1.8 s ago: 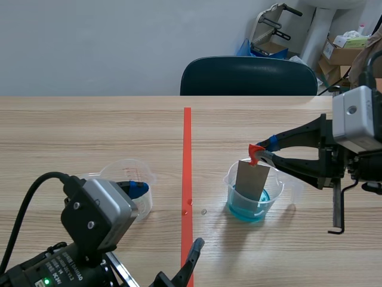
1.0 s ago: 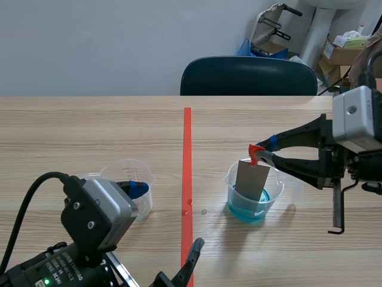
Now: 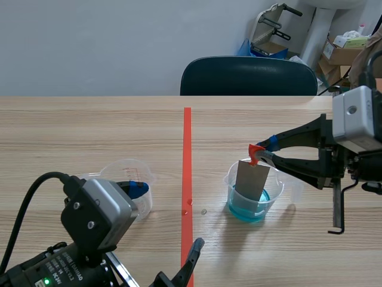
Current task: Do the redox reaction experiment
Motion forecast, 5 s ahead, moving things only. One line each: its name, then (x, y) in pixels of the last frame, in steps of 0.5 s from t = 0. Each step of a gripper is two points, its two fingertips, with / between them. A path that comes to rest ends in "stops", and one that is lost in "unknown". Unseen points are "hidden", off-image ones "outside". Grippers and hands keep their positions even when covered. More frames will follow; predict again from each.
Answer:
metal plate with red tape tab: (250, 181) (250, 181) (250, 181) (250, 181) (250, 181) (250, 181) (250, 181) (250, 181) (258, 166) (268, 139) (269, 122)
robot's right gripper: (260, 150)/(261, 149) (260, 150)/(261, 149) (260, 150)/(261, 149) (260, 150)/(261, 149) (260, 150)/(261, 149) (260, 150)/(261, 149) (260, 150)/(261, 149) (260, 150)/(261, 149) (273, 131)/(273, 130) (290, 96)/(290, 94) (294, 69)/(294, 67)

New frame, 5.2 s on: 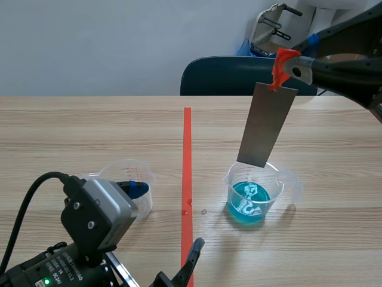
metal plate with red tape tab: (268, 117) (272, 94) (269, 103) (268, 106) stops
robot's right gripper: (293, 59)/(293, 57) (292, 29)/(293, 27) (285, 36)/(285, 34) (285, 38)/(285, 36) (281, 36)/(282, 34) stops

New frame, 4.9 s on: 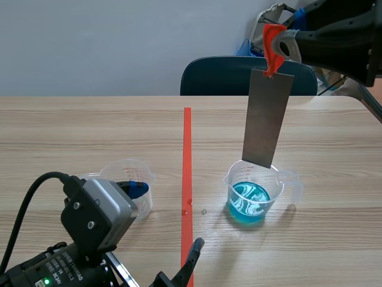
robot's left gripper: (145, 192)/(194, 237) (145, 192)/(194, 237) (145, 192)/(194, 237) (146, 191)/(196, 235) (170, 165)/(221, 196) (192, 169)/(200, 174) (228, 154)/(228, 154) (235, 146)/(235, 146) (235, 146)/(235, 146) (200, 166)/(200, 166) (142, 184)/(142, 184)

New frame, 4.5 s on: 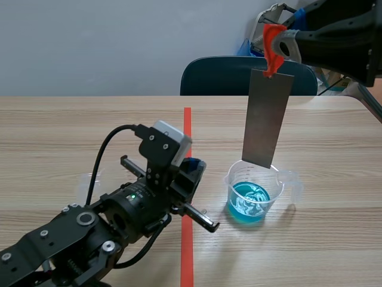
robot's left gripper: (200, 166)/(200, 166) (142, 184)/(142, 184) (64, 225)/(84, 237) outside outside/(60, 285) outside/(58, 283) stops

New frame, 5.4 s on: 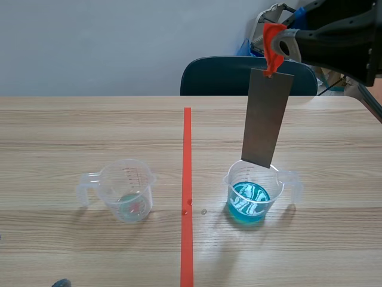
metal plate with red tape tab: (267, 109) (267, 109) (267, 109) (259, 90) (202, 93) (133, 104) (82, 111) stops
robot's right gripper: (281, 38)/(281, 36) (281, 38)/(281, 36) (281, 38)/(281, 36) (275, 16)/(276, 14) (197, 12)/(198, 11) (98, 22)/(99, 21) (41, 35)/(42, 33) stops

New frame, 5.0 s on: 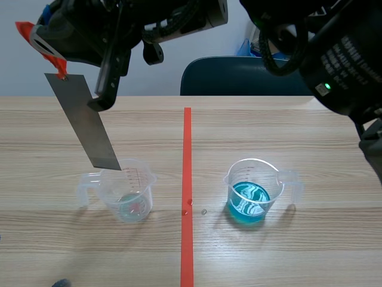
metal plate with red tape tab: (81, 113) (81, 113) (81, 113) (83, 114) (86, 118) (95, 124) (109, 139) (119, 158) (118, 166) (115, 178) (112, 189)
robot's right gripper: (40, 37)/(41, 35) (40, 37)/(41, 35) (40, 37)/(41, 35) (42, 39)/(42, 37) (42, 39)/(42, 37) (74, 61)/(75, 59) (82, 91)/(83, 89) (100, 99)/(100, 98) (99, 123)/(100, 122) (88, 150)/(90, 139) (83, 178)/(96, 119)

